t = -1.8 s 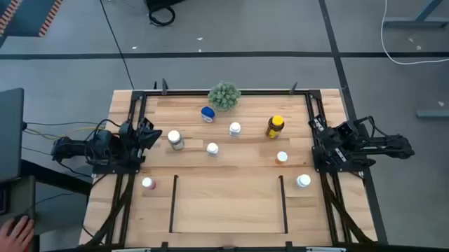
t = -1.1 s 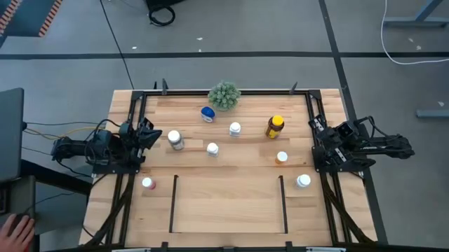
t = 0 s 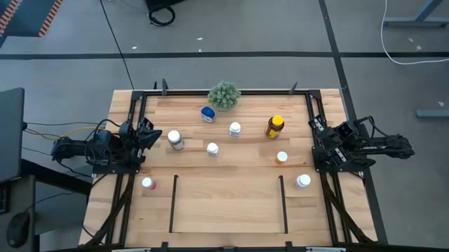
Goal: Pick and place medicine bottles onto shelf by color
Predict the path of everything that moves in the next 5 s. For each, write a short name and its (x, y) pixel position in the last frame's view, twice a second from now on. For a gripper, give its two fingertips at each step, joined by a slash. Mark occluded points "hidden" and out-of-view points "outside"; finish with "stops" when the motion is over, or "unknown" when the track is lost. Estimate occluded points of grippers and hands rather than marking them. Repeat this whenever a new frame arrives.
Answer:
robot's left gripper: (162, 132)/(162, 133) (162, 132)/(161, 133) (170, 130)/(169, 131) (203, 116)/(203, 117) (216, 103)/(217, 104) (187, 111)/(191, 118) (175, 117)/(181, 129) (172, 113)/(179, 123) (169, 120)/(178, 131) (167, 129)/(177, 139) (168, 136)/(177, 146)
robot's right gripper: (321, 137)/(321, 137) (321, 137)/(321, 137) (321, 136)/(321, 136) (302, 116)/(302, 116) (325, 83)/(324, 83) (258, 100)/(258, 99) (230, 118)/(230, 117) (237, 119)/(240, 113) (240, 125)/(245, 116) stops

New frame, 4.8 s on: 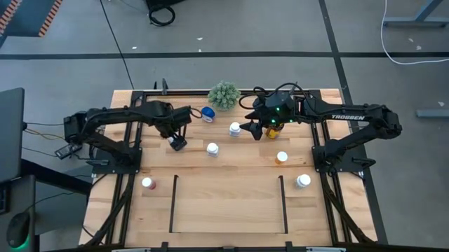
large white bottle with green label: (176, 140) (177, 140) (177, 140) (181, 140) (187, 144) (194, 162) (200, 180) (202, 186) (191, 189) (187, 188) (186, 187)
robot's left gripper: (169, 133)/(178, 144) (173, 134)/(182, 143) (173, 133)/(181, 142) (174, 137)/(180, 144) (183, 127)/(189, 135) (183, 159)/(186, 170) (197, 171)/(201, 183) (198, 172)/(200, 186) (186, 176)/(186, 190) (182, 172)/(182, 187) (180, 174)/(179, 190)
robot's right gripper: (239, 126)/(245, 117) (239, 126)/(245, 118) (239, 126)/(245, 118) (240, 127)/(245, 119) (250, 133)/(256, 125) (252, 137)/(257, 129) (253, 142)/(257, 133) (255, 151)/(258, 141) stops

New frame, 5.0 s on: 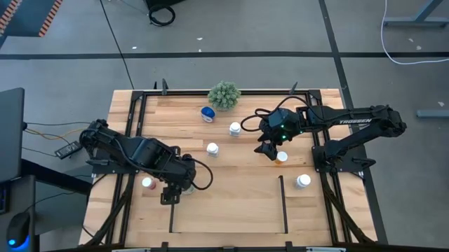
large white bottle with green label: (186, 187) (186, 193) (186, 200) (186, 204) (186, 205) (185, 205) (185, 210) (184, 215) stops
robot's left gripper: (180, 174)/(179, 190) (181, 180)/(180, 196) (182, 188)/(179, 205) (175, 201)/(170, 219) (175, 176)/(174, 193) (191, 175)/(190, 191) (189, 180)/(188, 196) (191, 186)/(189, 203) (191, 190)/(189, 206) (189, 169)/(190, 185) (174, 148)/(178, 163)

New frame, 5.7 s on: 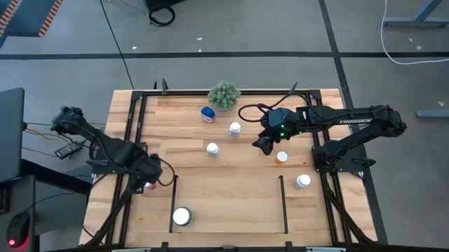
robot's left gripper: (143, 167)/(142, 182) (148, 174)/(143, 188) (149, 176)/(144, 189) (150, 177)/(145, 191) (151, 181)/(148, 190) (149, 184)/(147, 189) (147, 178)/(144, 191) (139, 176)/(140, 190) (140, 178)/(142, 191) (142, 182)/(143, 191) (138, 181)/(138, 189)

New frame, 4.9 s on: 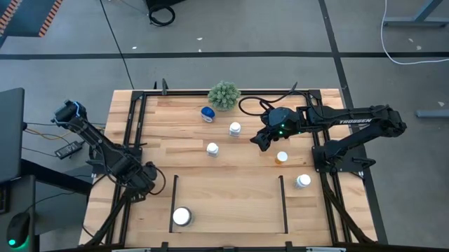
pink bottle with white cap: hidden hidden hidden (175, 178) (182, 181) (186, 183) hidden hidden hidden (186, 188) (186, 188)
robot's left gripper: (140, 182)/(141, 189) (135, 174)/(136, 183) (154, 173)/(154, 183) (172, 171)/(172, 181) (180, 174)/(180, 185) (183, 176)/(184, 187) (183, 182)/(184, 193) (185, 181)/(186, 195) (185, 178)/(187, 195) (199, 135)/(205, 148) (204, 133)/(206, 143)
robot's right gripper: (250, 140)/(257, 133) (250, 139)/(257, 132) (250, 139)/(256, 131) (250, 140)/(256, 131) (250, 140)/(256, 132) (250, 141)/(256, 132) (251, 142)/(257, 132) (252, 142)/(257, 133) (252, 142)/(258, 133) (266, 139)/(275, 131) (266, 139)/(276, 133)

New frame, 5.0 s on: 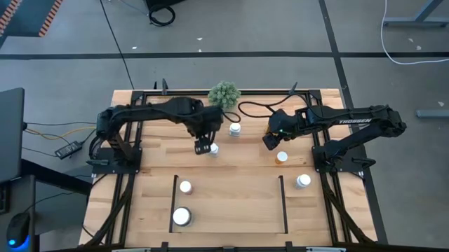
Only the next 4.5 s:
small white bottle: (213, 150) (213, 150) (213, 150) (213, 150) (213, 150) (213, 150) (213, 149) (216, 145) (215, 163) (211, 187)
robot's left gripper: (204, 133)/(206, 143) (209, 140)/(209, 150) (214, 138)/(213, 149) (215, 140)/(213, 151) (215, 144)/(213, 154) (214, 143)/(212, 153) (213, 146)/(212, 153) (217, 140)/(216, 149) (215, 156)/(215, 166) (211, 178)/(211, 188)
robot's right gripper: (266, 139)/(276, 133) (254, 141)/(262, 133) stops

